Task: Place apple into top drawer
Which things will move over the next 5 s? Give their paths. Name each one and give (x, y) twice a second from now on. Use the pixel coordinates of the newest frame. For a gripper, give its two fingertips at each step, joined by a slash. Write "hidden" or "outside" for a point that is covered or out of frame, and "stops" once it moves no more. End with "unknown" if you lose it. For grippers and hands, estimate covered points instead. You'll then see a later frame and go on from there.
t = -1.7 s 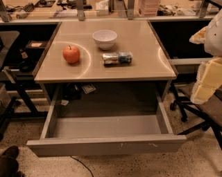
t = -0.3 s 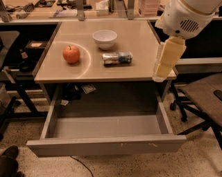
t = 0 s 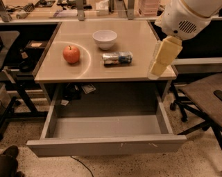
robot gripper with yellow fingers: (153, 77)/(155, 24) (133, 65)/(142, 16) (128, 60)/(138, 13) (118, 59)/(128, 13) (109, 59)/(119, 14) (101, 59)/(110, 16) (93, 61)/(102, 21) (85, 62)/(95, 25) (80, 62)/(90, 26) (74, 58)/(84, 26) (70, 58)/(80, 27)

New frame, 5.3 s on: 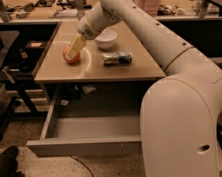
red apple: (71, 54) (71, 54) (71, 54) (71, 54) (71, 54) (71, 54) (71, 54) (71, 54) (71, 55) (73, 57) (77, 62)
robot gripper with yellow fingers: (68, 58)/(77, 27) (64, 60)/(73, 32) (61, 61)/(70, 35) (63, 64)/(70, 38) (64, 64)/(69, 41) (64, 62)/(68, 44) (64, 60)/(67, 47) (64, 59)/(66, 47) (64, 60)/(67, 48) (65, 63)/(69, 49) (68, 69)/(72, 54)

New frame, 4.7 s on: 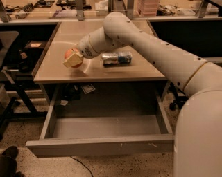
red apple: (74, 58) (78, 64) (82, 71) (86, 80) (88, 86) (88, 97) (89, 104) (90, 109) (91, 110) (92, 112) (93, 112)
robot gripper with yellow fingers: (66, 64)/(69, 50) (69, 71)/(73, 56) (72, 78)/(76, 62) (74, 88)/(79, 72) (75, 94)/(81, 77) (76, 104)/(82, 89) (78, 111)/(84, 97) (80, 116)/(86, 102) (82, 117)/(87, 104) (83, 118)/(88, 106) (84, 118)/(89, 106)

